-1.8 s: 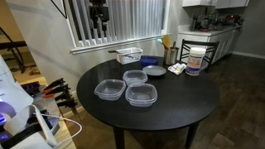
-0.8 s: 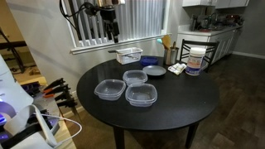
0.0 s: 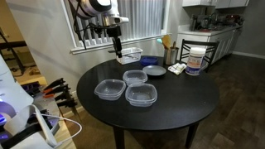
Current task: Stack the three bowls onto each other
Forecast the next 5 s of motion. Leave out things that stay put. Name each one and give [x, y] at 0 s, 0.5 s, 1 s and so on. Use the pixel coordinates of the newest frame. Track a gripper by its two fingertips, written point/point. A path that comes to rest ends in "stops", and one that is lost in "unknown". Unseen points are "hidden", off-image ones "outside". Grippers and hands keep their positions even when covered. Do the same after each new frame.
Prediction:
clear plastic bowl: [110, 90] [110, 90] [110, 90] [110, 90] [111, 90] [113, 90] [107, 88] [117, 79] [127, 70] [135, 65] [135, 72]
clear plastic bowl: [141, 95] [141, 95] [141, 95] [141, 95] [142, 95] [148, 95] stops
gripper: [120, 58]/[118, 56] [118, 57]/[116, 55] [118, 68]/[117, 65] [115, 85]/[116, 80] [114, 88]/[115, 86] [115, 88]/[115, 88] [108, 86]/[108, 86] [118, 71]/[118, 71] [133, 58]/[133, 58] [136, 63]/[136, 62] [134, 68]/[134, 68]

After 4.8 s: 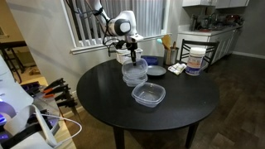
clear plastic bowl: [135, 69] [134, 76] [135, 79] stops
clear plastic bowl: [149, 95] [149, 95] [149, 95] [149, 95] [149, 95] [149, 95] [149, 96] [149, 96] [149, 91] [150, 82] [145, 72]
gripper: [135, 66]/[135, 66] [134, 70]/[134, 68] [133, 71]/[133, 68] [136, 74]/[137, 69] [141, 81]/[144, 74] [146, 90]/[150, 82] [153, 89]/[156, 81] [151, 94]/[152, 91] [151, 89]/[152, 89] [150, 79]/[150, 78] [145, 69]/[145, 69]

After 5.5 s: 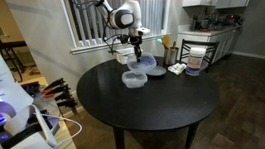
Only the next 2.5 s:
clear plastic bowl: [142, 63] [138, 67] [135, 71] [136, 74] [136, 78] [137, 80]
gripper: [139, 62]/[139, 62] [135, 63]/[135, 63] [132, 69]/[132, 69] [134, 73]/[133, 71] [136, 74]/[135, 69] [137, 73]/[135, 67]

